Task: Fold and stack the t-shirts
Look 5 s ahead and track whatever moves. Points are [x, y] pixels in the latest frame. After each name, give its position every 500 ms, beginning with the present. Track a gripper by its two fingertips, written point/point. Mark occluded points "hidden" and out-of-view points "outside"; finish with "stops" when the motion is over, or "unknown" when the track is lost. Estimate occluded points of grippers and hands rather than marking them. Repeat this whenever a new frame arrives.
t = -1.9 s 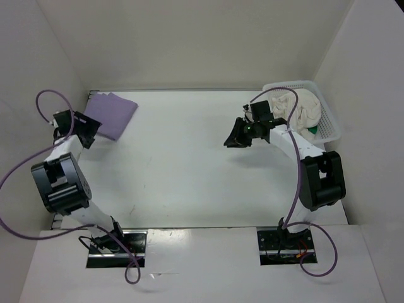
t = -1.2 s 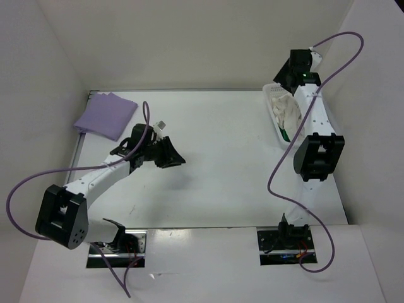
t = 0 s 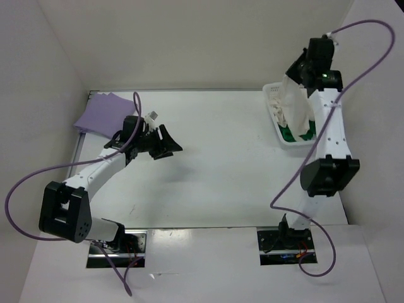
white t-shirt: [294, 106] [220, 116] [190, 149] [194, 167] [200, 160] [203, 157] stops
robot's left gripper: [173, 153]/[181, 149] [149, 142]/[156, 133] [142, 148]/[149, 138] [141, 161]/[151, 153] [138, 175]/[150, 166] [145, 161]/[158, 153] [148, 159]/[161, 153] [152, 158]/[164, 155] [156, 156]/[161, 154] stops
robot's right gripper: [288, 72]/[288, 72] [243, 6]/[243, 6] [231, 119]/[231, 119] [236, 103]/[236, 103] [207, 153]/[213, 155] [185, 182]/[197, 184] [178, 190]/[189, 192] [179, 185]/[179, 186] [192, 187]/[192, 187] [197, 188]/[197, 188] [199, 188]/[199, 188]

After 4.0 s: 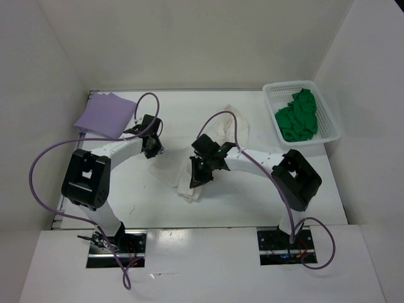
white t-shirt: [203, 157] [203, 157] [203, 157] [203, 157] [201, 135] [199, 111] [195, 138] [193, 158] stops
robot's left gripper: [155, 155]/[161, 153] [158, 158]/[162, 154] [157, 158]/[160, 155] [160, 155]/[160, 155] [137, 118]/[137, 118] [76, 41]/[76, 41] [128, 86]/[128, 86] [133, 112]/[149, 103] [141, 177]/[141, 177] [145, 180]/[147, 177] [145, 199]/[151, 190]
robot's right gripper: [191, 187]/[191, 187] [197, 188]/[197, 188] [199, 188]/[199, 188] [200, 186]/[200, 186] [224, 116]/[224, 116] [295, 23]/[295, 23] [245, 85]/[245, 85] [246, 131]/[246, 131] [241, 138]/[241, 138] stops

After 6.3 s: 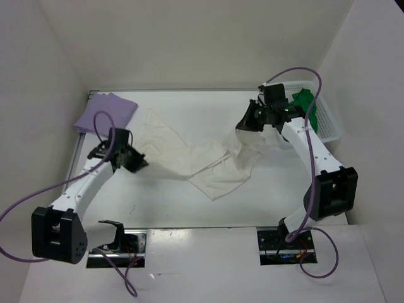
white t-shirt: [198, 157] [205, 121] [203, 111] [191, 98] [191, 84] [197, 122] [198, 131] [199, 126] [199, 123] stops
robot's left gripper: [147, 164]/[147, 164] [109, 56]/[109, 56] [118, 69]/[118, 69] [99, 41]/[99, 41] [101, 76]/[101, 76] [124, 158]/[124, 158] [120, 154]/[120, 154] [121, 145]/[121, 145] [123, 140]/[123, 140] [120, 133]/[124, 128] [123, 156]/[128, 149]
robot's right gripper: [237, 127]/[237, 127] [267, 47]/[267, 47] [253, 35]/[253, 35] [271, 16]/[271, 16] [261, 79]/[261, 79] [253, 169]/[253, 169] [255, 168]/[255, 168] [253, 132]/[253, 132] [251, 116]/[251, 116] [252, 116]/[255, 118] [256, 131]/[256, 131]

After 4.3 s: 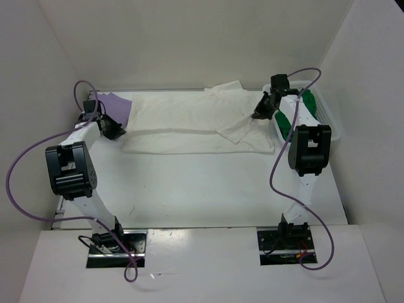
white t-shirt: [199, 122] [199, 122] [199, 122] [198, 122] [196, 124] [194, 126] [193, 128] [194, 133] [196, 141] [198, 146] [198, 147]
robot's left gripper: [124, 132]/[124, 132] [120, 140]/[122, 137] [127, 156]/[132, 149] [130, 149]/[130, 149] [122, 157]/[122, 157] [122, 161]/[122, 161] [124, 160]/[124, 160] [125, 160]/[125, 160] [123, 166]/[123, 166] [123, 180]/[126, 175] [131, 158]/[133, 156]
robot's right gripper: [253, 117]/[253, 117] [254, 118]/[255, 118] [254, 148]/[256, 149] [254, 150]/[257, 152] [256, 148]/[264, 153] [259, 149]/[264, 153] [256, 152]/[264, 158] [262, 156]/[263, 157] [267, 161]/[267, 161] [279, 167]/[282, 171] [250, 166]/[250, 166]

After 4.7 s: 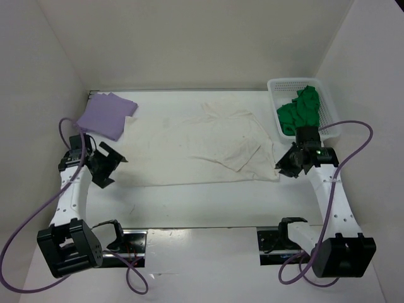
robot's left gripper: [114, 179]/[126, 162] [157, 168]/[160, 166] [163, 167]/[166, 165] [160, 171]/[163, 169] [155, 174]/[159, 171] [155, 173]/[159, 171] stops
robot's right gripper: [276, 168]/[279, 171] [237, 162]/[242, 165] [236, 167]/[241, 170] [238, 170]/[239, 171] [233, 156]/[233, 156] [222, 140]/[222, 140] [233, 144]/[239, 146] [235, 169]/[240, 173] [233, 167]/[235, 167] [226, 147]/[226, 147] [216, 137]/[220, 139]

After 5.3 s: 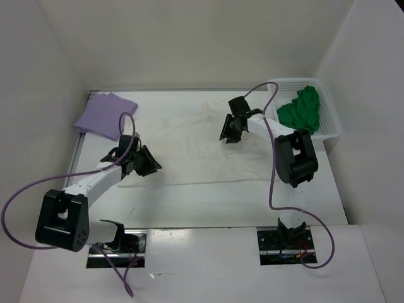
robot's left gripper: [157, 169]/[161, 167] [157, 169]/[161, 166] [157, 169]/[161, 167] [157, 170]/[161, 167] [157, 165]/[161, 163] [158, 169]/[162, 166] [157, 170]/[161, 167] [150, 175]/[154, 172] [145, 167]/[149, 165] [174, 170]/[175, 170] [172, 181]/[174, 180]
robot's right gripper: [220, 140]/[226, 142] [220, 137]/[226, 139] [224, 141]/[224, 141] [212, 137]/[214, 137] [214, 136]/[218, 137] [240, 127]/[247, 130] [242, 128]/[245, 130] [248, 126]/[248, 126] [243, 121]/[251, 124] [230, 159]/[230, 159] [230, 173]/[230, 173]

